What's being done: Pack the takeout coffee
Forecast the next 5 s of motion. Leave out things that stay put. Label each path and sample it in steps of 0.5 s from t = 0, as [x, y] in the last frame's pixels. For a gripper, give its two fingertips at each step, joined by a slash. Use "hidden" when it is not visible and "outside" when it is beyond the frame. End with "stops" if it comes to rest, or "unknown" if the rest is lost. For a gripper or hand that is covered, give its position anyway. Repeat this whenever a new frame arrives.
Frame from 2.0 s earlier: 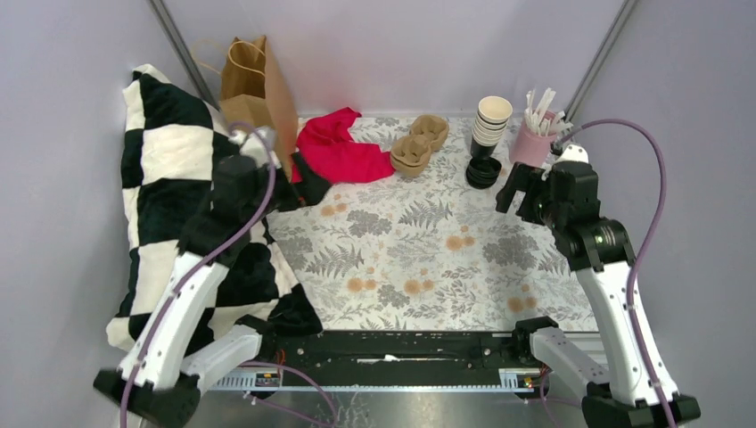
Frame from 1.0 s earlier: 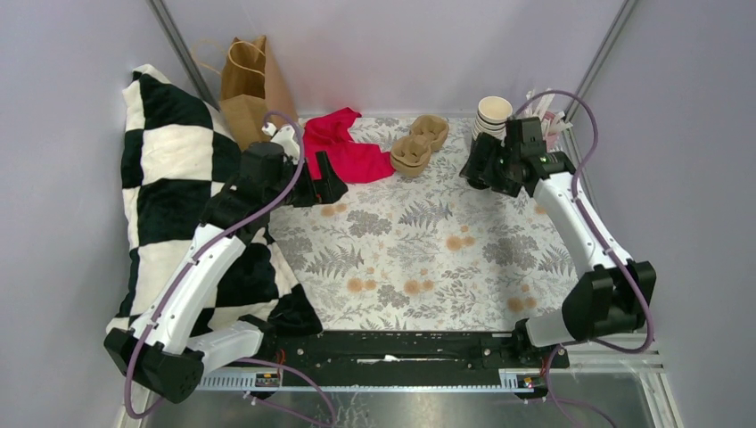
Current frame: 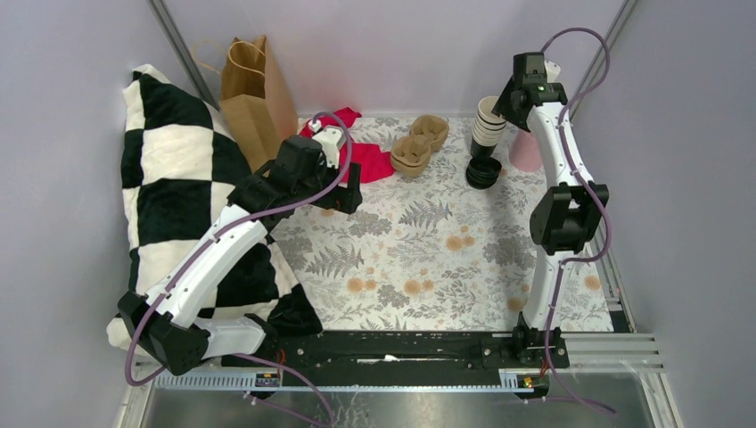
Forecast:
black paper cup: [491, 119] [490, 120] [488, 121] [489, 119] [491, 110] [482, 113] [460, 167] [435, 236] [433, 241] stops
robot's right gripper: [501, 115]/[519, 125] [502, 117]/[513, 121] [504, 117]/[512, 120] [510, 115]/[511, 115] [510, 106]/[510, 106] [505, 93]/[506, 93] [451, 183]/[452, 183] [449, 226]/[449, 226] [450, 230]/[450, 230] [450, 229]/[451, 229] [447, 215]/[470, 213]

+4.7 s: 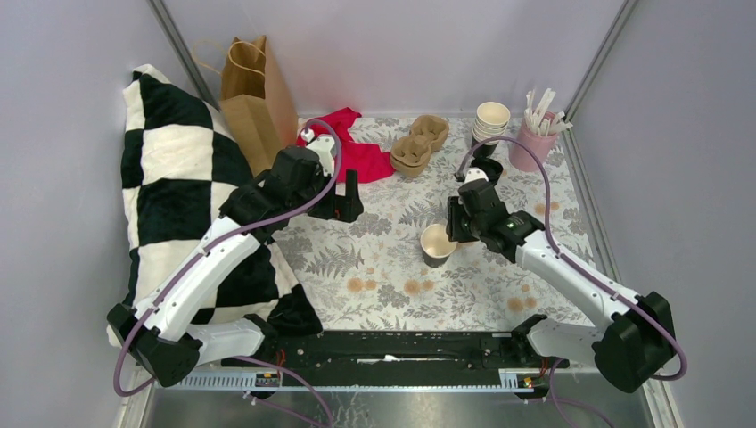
robot's right gripper: [447, 229]/[457, 228] [452, 191]/[481, 192] [488, 171]/[510, 185] [489, 169]/[505, 183] [492, 173]/[501, 182] [494, 175]/[501, 181] [494, 173]/[499, 178] stops

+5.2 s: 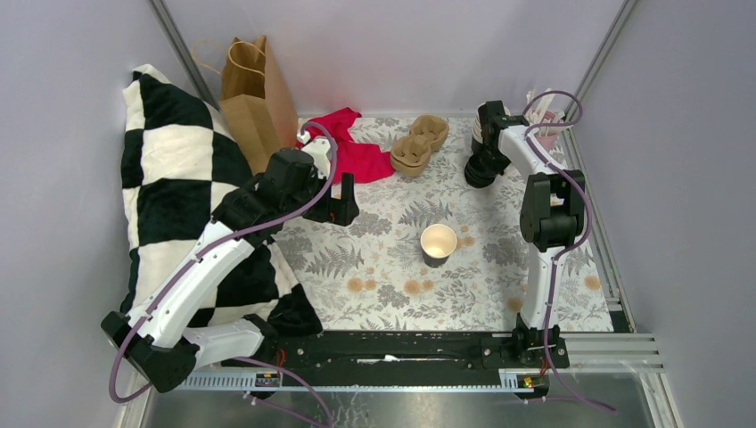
black cup lid: [481, 167] [478, 168] [478, 164] [477, 153] [436, 175] [402, 195] [402, 202] [401, 207] [388, 152] [377, 128] [379, 127]
robot's left gripper: [323, 203]/[357, 210] [323, 203]/[357, 210] [323, 203]/[357, 210] [323, 203]/[357, 210] [342, 190]/[375, 193] [366, 198]/[391, 195] [381, 203]/[388, 203] [383, 205]/[383, 205] [375, 165]/[375, 165] [375, 128]/[375, 128] [382, 135]/[382, 135]
robot's right gripper: [495, 173]/[496, 174] [496, 172]/[496, 172] [495, 168]/[495, 168] [495, 159]/[495, 159] [463, 170]/[463, 170] [419, 185]/[419, 185] [418, 192]/[418, 192] [416, 196]/[423, 194] [404, 160]/[434, 153] [391, 127]/[407, 132] [389, 118]/[392, 128]

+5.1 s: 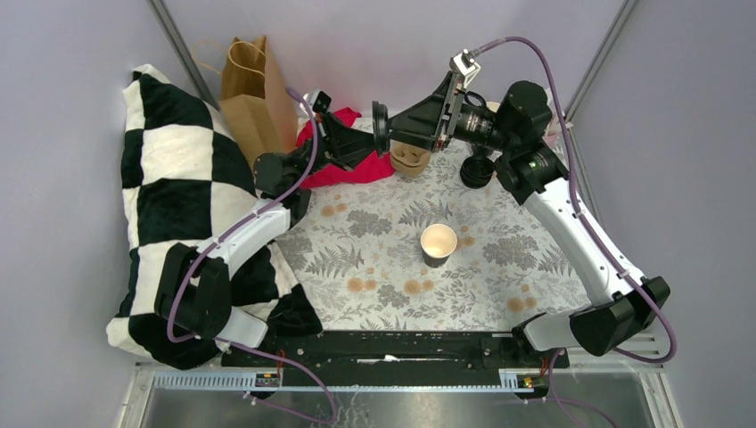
black cup lid: [380, 128] [383, 128] [383, 128] [383, 129] [389, 142] [410, 178] [440, 222] [448, 239] [440, 240] stops
robot's left gripper: [383, 135]/[383, 135] [384, 136]/[384, 136] [385, 136]/[385, 136] [386, 137]/[386, 137] [386, 147]/[379, 138] [344, 177]/[350, 154] [352, 206]/[364, 185] stops
robot's right gripper: [387, 122]/[389, 133] [384, 124]/[386, 134] [383, 124]/[385, 134] [383, 125]/[385, 134] [382, 128]/[385, 138] [405, 175]/[425, 179] [429, 229]/[457, 221] [435, 241]/[462, 231] [427, 242]/[454, 231] stops

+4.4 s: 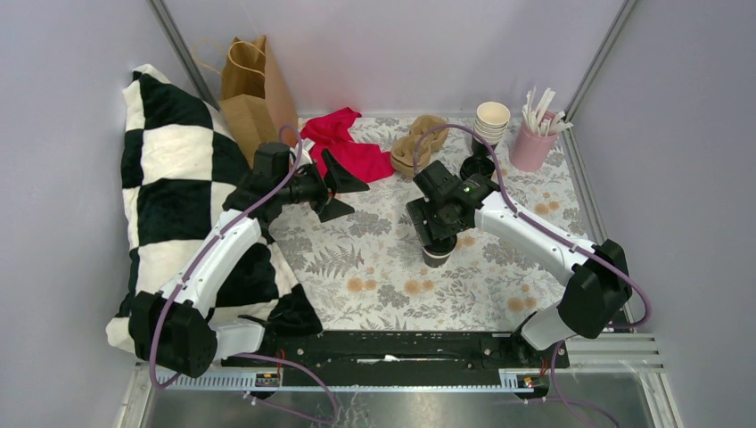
robot's left gripper: [355, 208]/[368, 186] [355, 208]/[368, 187] [356, 209]/[369, 187] [356, 209]/[370, 188] [356, 209]/[370, 188] [367, 216]/[383, 196] [407, 247]/[423, 235] [417, 245]/[429, 235] [422, 250]/[434, 242] [426, 247]/[432, 242] [428, 245]/[433, 241]
robot's right gripper: [426, 241]/[453, 230] [425, 242]/[453, 231] [426, 242]/[454, 231] [426, 243]/[454, 231] [424, 243]/[455, 231] [419, 229]/[452, 219] [458, 221]/[479, 232] [453, 226]/[464, 240] [454, 231]/[461, 240] [452, 234]/[457, 241] [449, 241]/[459, 255]

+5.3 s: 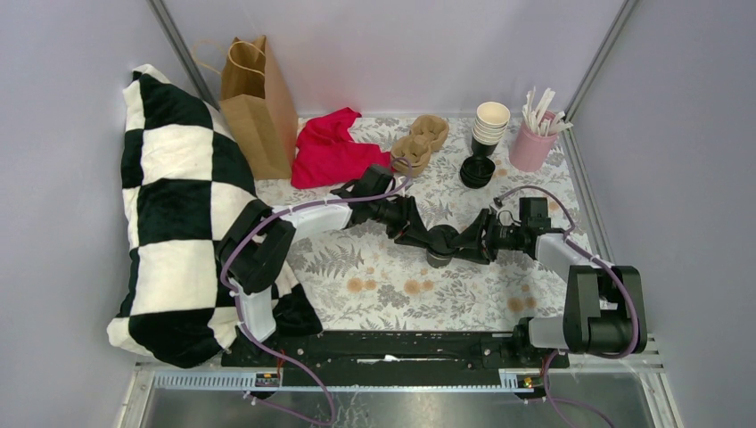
black paper cup: [442, 247] [441, 244] [439, 242] [437, 242] [438, 241] [438, 241] [438, 241] [436, 239] [435, 238] stops
black cup lid: [443, 240] [443, 237] [442, 235] [438, 235] [439, 234] [439, 234] [439, 234] [437, 232] [436, 230] [437, 218] [435, 223]
robot's left gripper: [427, 245]/[433, 241] [425, 245]/[441, 237] [423, 253]/[437, 245] [417, 251]/[427, 244] [411, 249]/[427, 241] [416, 245]/[429, 236] [420, 247]/[431, 240] [421, 247]/[432, 239] [421, 245]/[430, 238] [422, 230]/[438, 218] [415, 233]/[431, 222]
robot's right gripper: [448, 244]/[454, 254] [448, 242]/[454, 252] [448, 238]/[454, 248] [446, 240]/[451, 250] [447, 235]/[454, 246] [448, 235]/[454, 246] [446, 233]/[455, 248] [436, 241]/[444, 254] [436, 241]/[440, 253] [436, 225]/[443, 240] [439, 230]/[447, 245]

